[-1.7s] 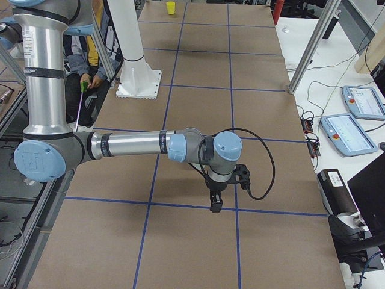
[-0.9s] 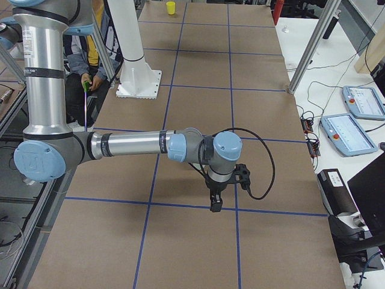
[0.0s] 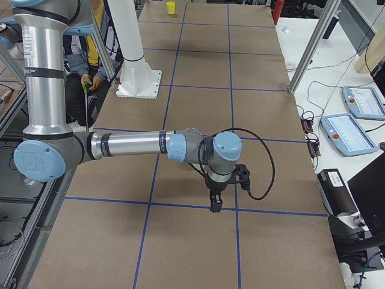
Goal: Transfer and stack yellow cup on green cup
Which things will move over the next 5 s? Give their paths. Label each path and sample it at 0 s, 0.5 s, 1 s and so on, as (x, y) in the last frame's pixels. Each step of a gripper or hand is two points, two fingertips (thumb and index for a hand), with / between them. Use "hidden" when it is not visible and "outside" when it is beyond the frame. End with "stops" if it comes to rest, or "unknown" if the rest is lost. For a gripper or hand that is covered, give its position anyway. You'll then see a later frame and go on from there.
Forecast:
bystander's hand: outside outside outside outside outside (375, 7)/(377, 12) (370, 8)/(372, 13) (367, 9)/(369, 15) (366, 11)/(368, 17) stops
robot's left gripper: outside outside outside outside outside outside outside outside outside (175, 5)/(183, 2) (174, 7)/(181, 4)
robot's right gripper: (210, 188)/(213, 209) (209, 188)/(211, 210) (207, 189)/(210, 211) (205, 191)/(208, 213) (202, 193)/(205, 214) stops

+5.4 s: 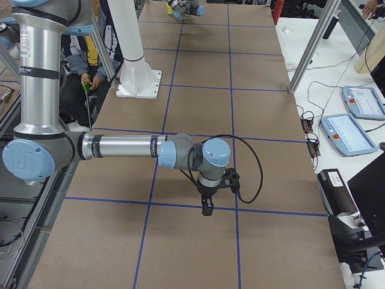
bystander's hand: (363, 12)/(365, 19) (362, 12)/(363, 19) (361, 12)/(362, 19) (360, 12)/(361, 19) (361, 10)/(362, 16) (362, 8)/(364, 14) (366, 5)/(368, 9) (369, 3)/(370, 7) outside outside outside
robot's left gripper: (171, 9)/(178, 6) (168, 9)/(174, 7) (166, 9)/(172, 6) (165, 8)/(171, 5) (164, 8)/(170, 5) (164, 6)/(168, 4) outside outside outside outside outside
robot's right gripper: (201, 191)/(205, 212) (202, 191)/(206, 212) (202, 191)/(206, 212) (202, 191)/(206, 212) (202, 191)/(206, 212) (202, 191)/(205, 212) (202, 191)/(206, 212) (204, 189)/(209, 210) (209, 184)/(215, 204) (212, 178)/(219, 197) (217, 171)/(225, 189)

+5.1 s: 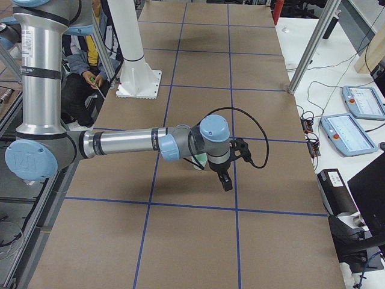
yellow cup: hidden hidden hidden hidden (221, 30) hidden hidden (216, 37) stops
robot's left gripper: outside outside (237, 6)/(229, 9) (226, 29)/(216, 29) (225, 36)/(215, 37) (223, 39)/(213, 39) (220, 41)/(210, 41) stops
robot's right gripper: (218, 169)/(227, 188) (226, 156)/(235, 174) (236, 123)/(244, 141) (244, 76)/(248, 93) (231, 48)/(234, 64) (216, 39)/(219, 54) (212, 32)/(213, 47) (214, 33)/(213, 46) (215, 37)/(214, 49) (213, 37)/(212, 48) (212, 41)/(212, 45)

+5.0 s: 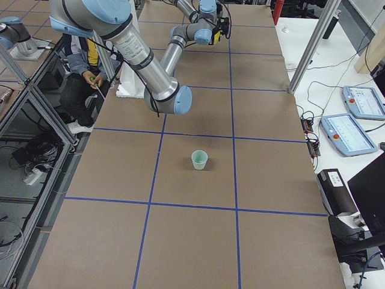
yellow cup: (215, 36) (215, 36) (215, 36) (216, 37) (225, 46) (234, 54) (238, 69) (242, 85) (236, 101) (224, 116) (213, 132)
robot's left gripper: (218, 41)/(207, 40) (217, 40)/(207, 40) (217, 39)/(205, 39) (217, 39)/(205, 38) (218, 38)/(204, 37) (219, 40)/(206, 37) (231, 37)/(221, 36) (240, 25)/(234, 26) (242, 8)/(236, 13) outside outside
robot's right gripper: (212, 41)/(212, 45) (211, 42)/(211, 44) (212, 40)/(212, 41) (214, 40)/(214, 41) (218, 45)/(218, 45) (233, 56)/(233, 56) (244, 72)/(244, 72) (247, 87)/(247, 88) (241, 101)/(241, 102) (228, 117)/(228, 117) (214, 137)/(214, 138)

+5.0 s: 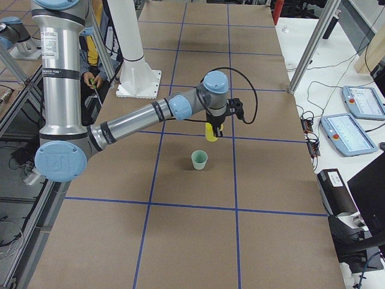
yellow cup: (213, 131) (206, 142) (201, 151) (200, 153) (199, 155) (199, 156) (199, 156) (199, 157) hidden hidden hidden
seated person's left hand (as seen in image): (94, 79)/(92, 86) (93, 77)/(90, 85) (90, 76)/(88, 83) (85, 74)/(83, 80) (81, 73)/(78, 77) outside outside outside outside outside outside
robot's right gripper: (215, 136)/(215, 137) (204, 150)/(205, 150) (203, 153)/(203, 154) (201, 154)/(201, 155) (201, 154)/(201, 155) (203, 154)/(203, 154) (206, 154)/(206, 155) (206, 150)/(207, 156) (216, 142)/(221, 158) (220, 156)/(225, 175) (199, 181)/(199, 202)

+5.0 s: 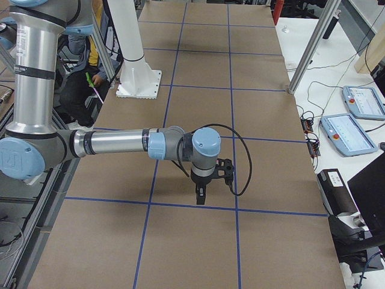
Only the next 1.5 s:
robot's right gripper: (200, 180)/(200, 201) (193, 186)/(192, 208) stops

